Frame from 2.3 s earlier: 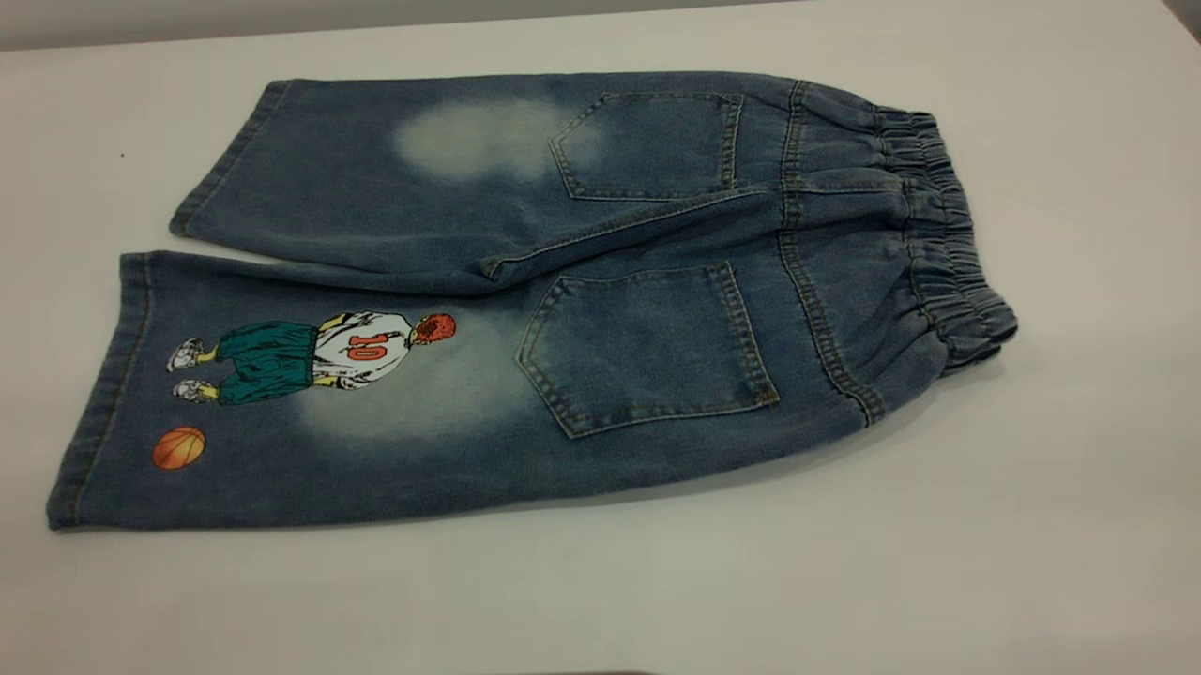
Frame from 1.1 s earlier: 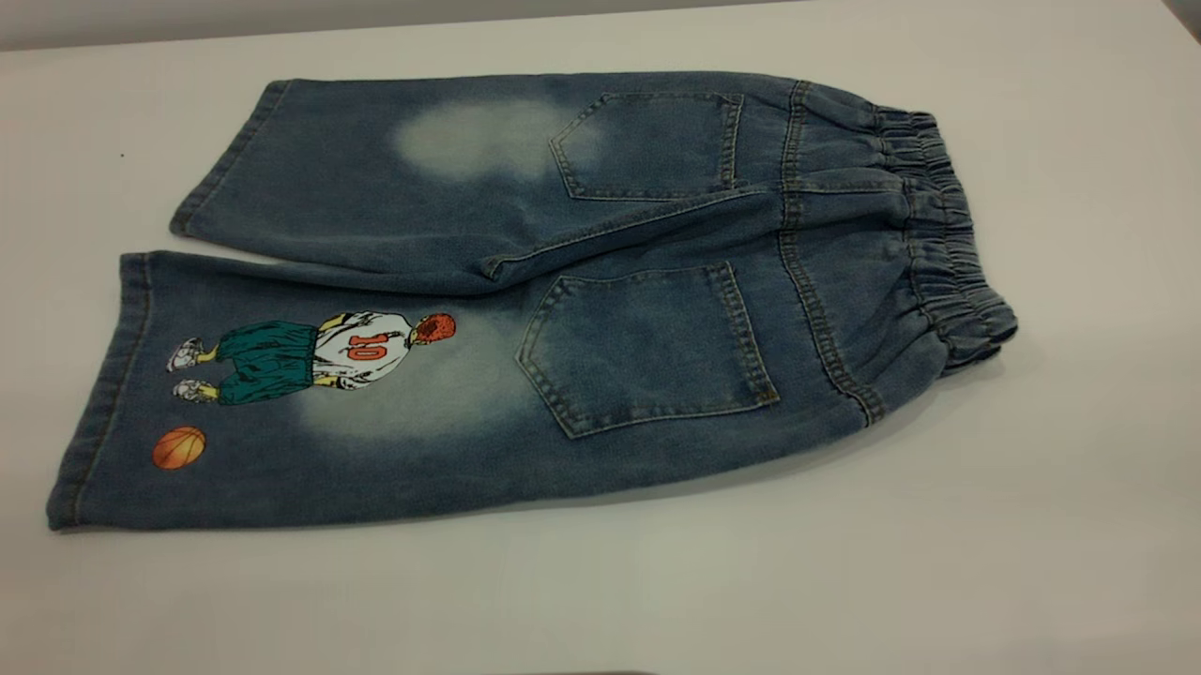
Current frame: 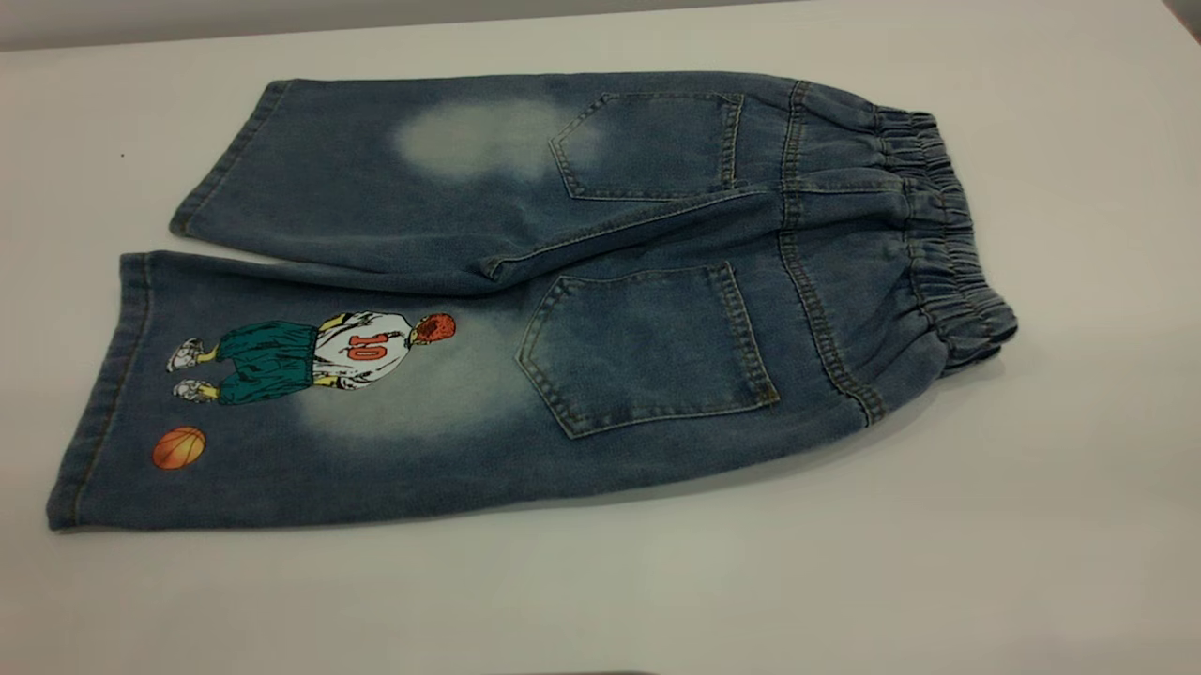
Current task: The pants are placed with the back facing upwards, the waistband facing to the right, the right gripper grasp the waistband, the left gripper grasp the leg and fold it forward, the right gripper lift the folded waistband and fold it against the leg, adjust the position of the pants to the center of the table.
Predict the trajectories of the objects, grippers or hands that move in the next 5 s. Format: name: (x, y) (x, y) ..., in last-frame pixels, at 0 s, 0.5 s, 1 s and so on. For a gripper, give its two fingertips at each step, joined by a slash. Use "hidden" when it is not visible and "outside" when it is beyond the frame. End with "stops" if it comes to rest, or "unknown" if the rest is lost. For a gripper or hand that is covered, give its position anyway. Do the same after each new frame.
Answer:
left gripper: outside outside outside outside outside outside outside (116, 11)/(24, 49) (143, 200)/(48, 233) (130, 413)/(32, 424) (97, 471)/(18, 472)
right gripper: outside outside outside outside outside (938, 277)/(1032, 367) (924, 286)/(1012, 368) (939, 306)/(988, 349) (946, 316)/(973, 338) (940, 314)/(967, 339) (935, 316)/(963, 340)

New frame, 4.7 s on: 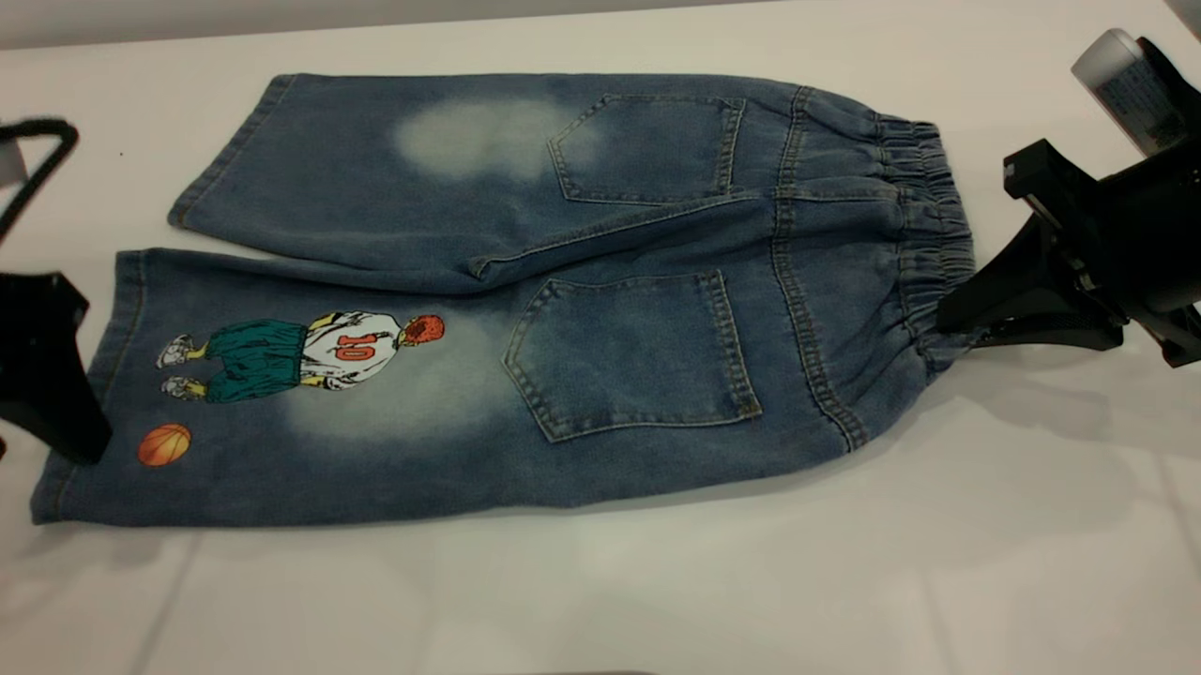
blue denim pants: (520, 298) (517, 301) (515, 303) (521, 268) (531, 221) (541, 181) (551, 166) (560, 154) stops
left gripper: (99, 456)/(2, 452) (94, 483)/(31, 487) (89, 511)/(61, 522) (109, 390)/(89, 405) (136, 222)/(118, 241) (171, 91)/(154, 111) (235, 105)/(221, 120) (286, 112)/(264, 122) (277, 94)/(215, 94) (292, 109)/(212, 94) (388, 114)/(311, 92)
right gripper: (936, 315)/(965, 339) (934, 318)/(962, 341) (931, 320)/(959, 343) (926, 248)/(953, 269) (920, 153)/(945, 170) (914, 75)/(936, 90) (906, 66)/(927, 82) (895, 54)/(924, 75) (878, 34)/(945, 76) (901, 74)/(985, 118) (912, 130)/(999, 162)

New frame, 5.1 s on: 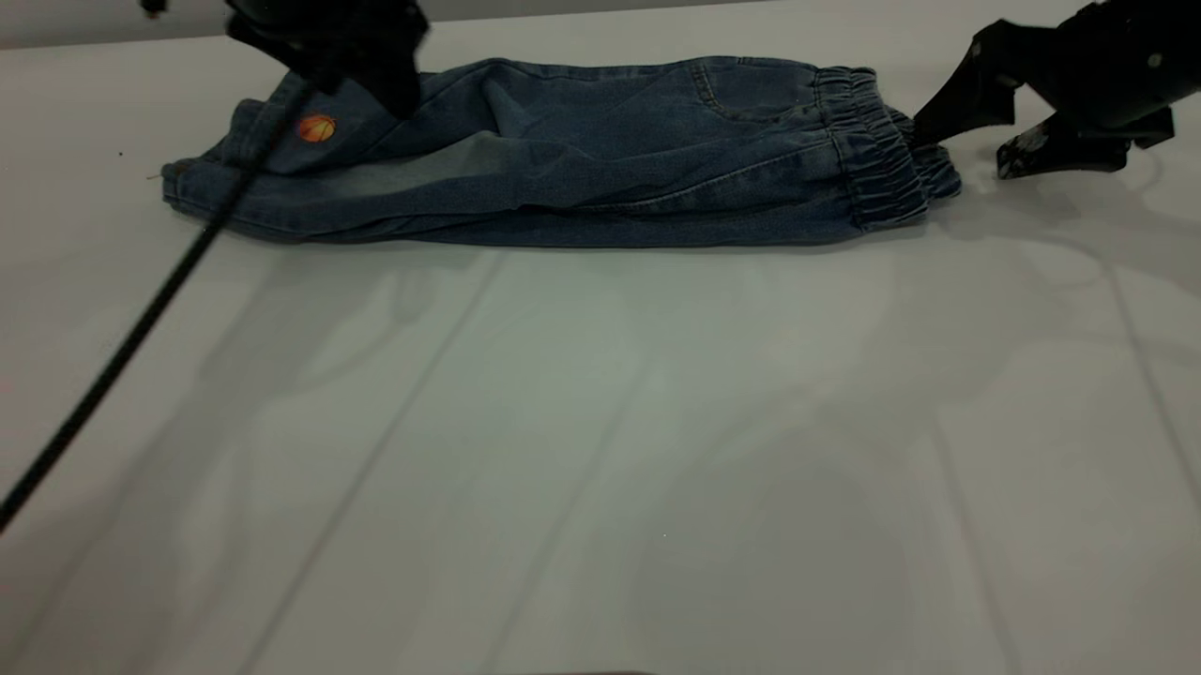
blue denim pants: (563, 154) (563, 154) (563, 154) (544, 156) (526, 156) (574, 141) (563, 128) (555, 131) (547, 134) (556, 139) (576, 146)
left gripper: (409, 113)/(334, 90) (474, 154)/(397, 133) (490, 173)/(417, 150) (491, 189)/(422, 168) (490, 198)/(424, 181) (495, 168)/(424, 148) (503, 197)/(428, 176) (435, 186)/(361, 161) (367, 175)/(295, 145) (360, 158)/(289, 126) (393, 136)/(323, 103)
right gripper: (910, 137)/(998, 167) (894, 119)/(973, 143) (865, 142)/(951, 152) (835, 136)/(897, 146) (810, 109)/(839, 118) (870, 15)/(895, 23) outside outside outside outside outside

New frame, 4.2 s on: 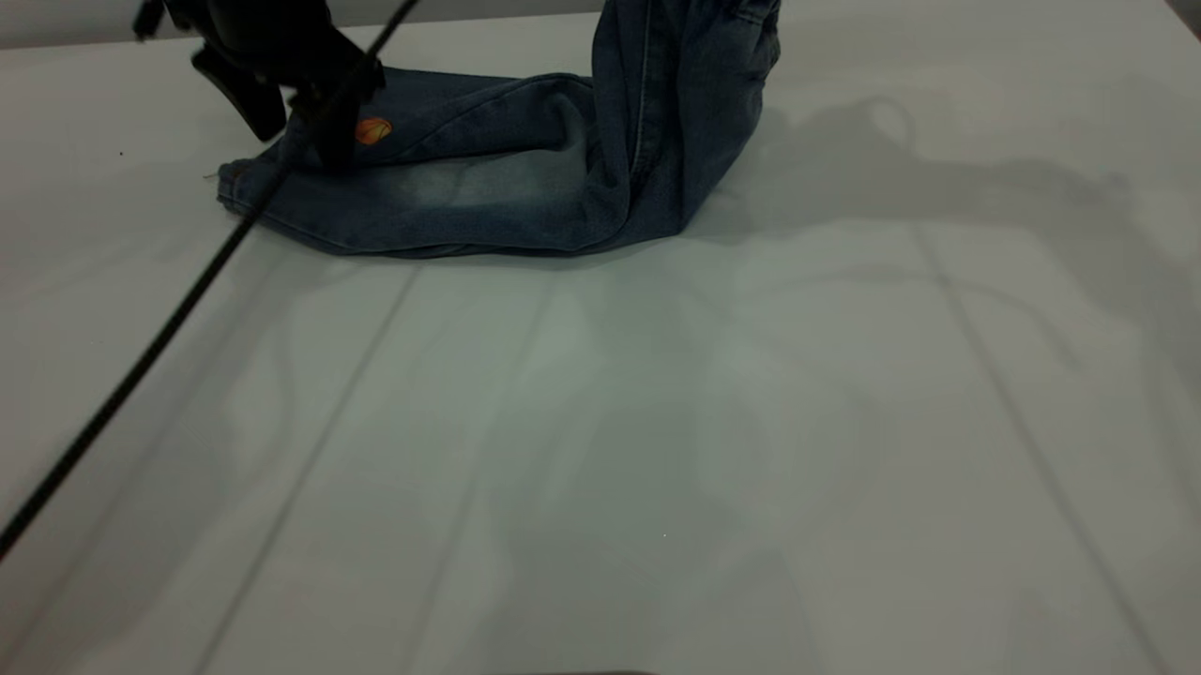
blue denim pants: (544, 135) (564, 142) (584, 148) (600, 155) (569, 159) (506, 164) (474, 176) (469, 186) (469, 186) (479, 183) (499, 177)
left gripper: (340, 171)/(268, 139) (373, 149)/(302, 117) (407, 128)/(337, 95) (433, 111)/(364, 77) outside outside outside outside (492, 99)/(424, 73) (473, 117)/(405, 88) (492, 87)/(421, 62)
right gripper: outside outside outside outside outside outside (473, 0)/(517, 18) (658, 6)/(721, 29) (754, 10)/(834, 29) outside outside

